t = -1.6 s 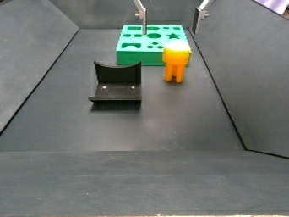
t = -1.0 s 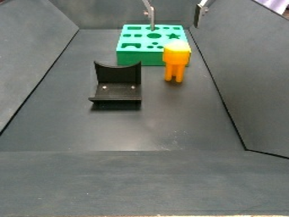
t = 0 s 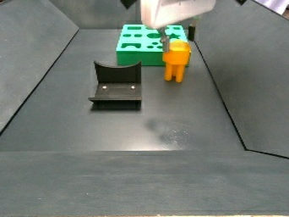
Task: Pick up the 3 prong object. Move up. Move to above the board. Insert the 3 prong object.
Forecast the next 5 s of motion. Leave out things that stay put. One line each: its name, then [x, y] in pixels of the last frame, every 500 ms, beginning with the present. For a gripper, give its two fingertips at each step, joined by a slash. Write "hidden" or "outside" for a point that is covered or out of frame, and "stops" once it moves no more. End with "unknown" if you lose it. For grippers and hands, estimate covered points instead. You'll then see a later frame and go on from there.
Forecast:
orange three-prong object: [176, 60] [177, 60] [177, 59] [176, 59] [175, 58] [175, 57] [177, 43] [168, 23] hidden hidden hidden
gripper: [167, 50]/[189, 41] [165, 58]/[182, 47] [161, 57]/[183, 49] [169, 58]/[179, 53] [167, 55]/[177, 51] [167, 55]/[178, 51] [168, 42]/[179, 39] [159, 21]/[171, 18] outside outside outside

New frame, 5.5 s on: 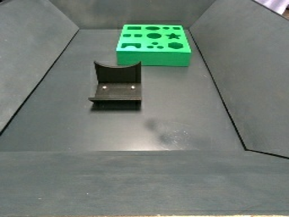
orange three-prong object: hidden hidden hidden hidden [154, 1] [154, 3] [151, 4] [151, 5] [153, 7] [151, 10] [149, 14]
gripper: outside outside outside outside outside outside outside outside outside [147, 2]/[156, 4] [147, 6]/[154, 9]

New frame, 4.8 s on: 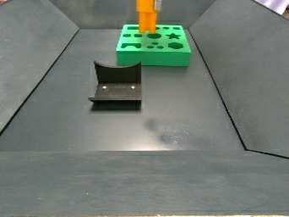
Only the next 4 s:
orange three-prong object: [148, 13] [151, 16] [153, 20] [154, 24] [154, 27] [155, 33] [155, 39] [154, 41] [152, 41]
gripper: [146, 6]/[153, 8] [150, 10]/[157, 12] [153, 14]/[159, 16] [154, 19]/[160, 22] [154, 22]/[161, 25] [154, 25]/[161, 28] [154, 37]/[161, 40] [153, 38]/[160, 41] [150, 38]/[157, 42]

